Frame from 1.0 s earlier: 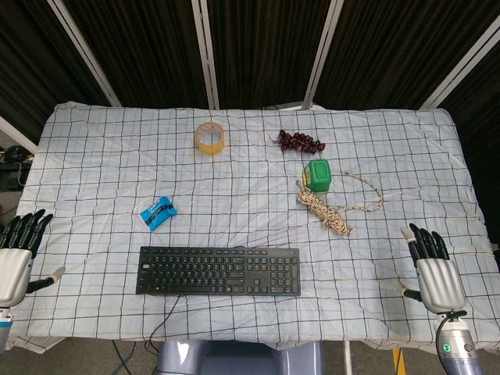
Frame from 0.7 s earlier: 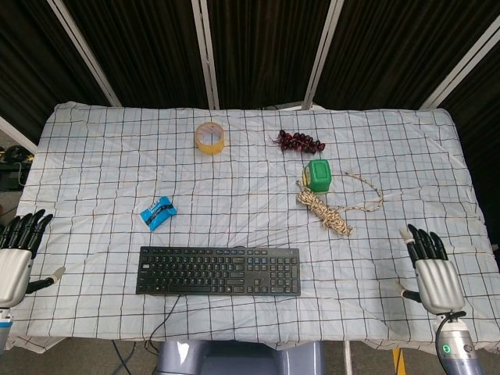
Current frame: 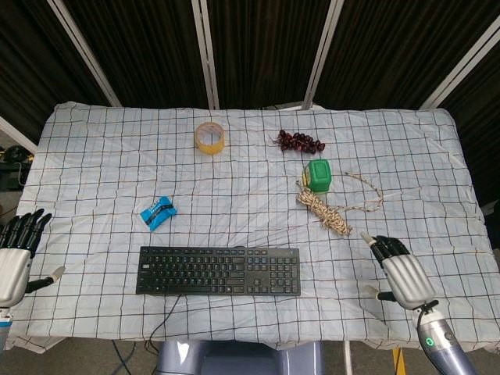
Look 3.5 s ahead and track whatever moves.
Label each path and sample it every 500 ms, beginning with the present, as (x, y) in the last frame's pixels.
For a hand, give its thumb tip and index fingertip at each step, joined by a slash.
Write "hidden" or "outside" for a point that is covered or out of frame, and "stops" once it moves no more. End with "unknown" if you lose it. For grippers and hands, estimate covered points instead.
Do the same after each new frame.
right robot hand: (366, 288)/(362, 234) (325, 284)/(306, 244) (306, 288)/(287, 256) (298, 289)/(279, 260) (295, 288)/(276, 260) (292, 288)/(273, 260) (294, 280)/(277, 249) (298, 267)/(283, 233)

